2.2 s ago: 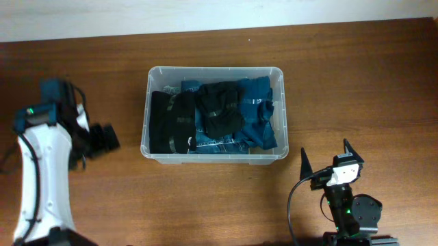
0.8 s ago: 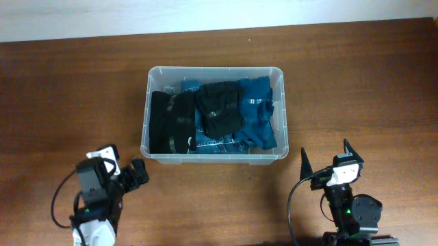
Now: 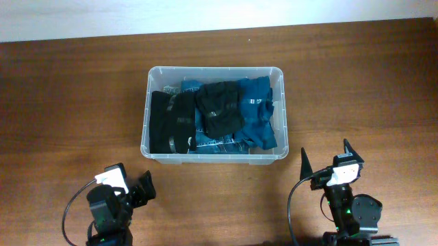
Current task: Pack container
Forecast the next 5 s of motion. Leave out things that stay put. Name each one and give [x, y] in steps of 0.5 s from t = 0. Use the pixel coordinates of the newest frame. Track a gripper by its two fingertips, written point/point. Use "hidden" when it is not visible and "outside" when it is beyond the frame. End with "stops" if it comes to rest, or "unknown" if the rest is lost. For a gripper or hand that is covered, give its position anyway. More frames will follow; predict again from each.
robot's left gripper: [119, 182]/[148, 173] [121, 186]/[151, 180] [129, 183]/[160, 187] [119, 166]/[153, 172] [136, 155]/[171, 169] [138, 155]/[173, 170] [111, 157]/[150, 161] [101, 160]/[141, 159] stops

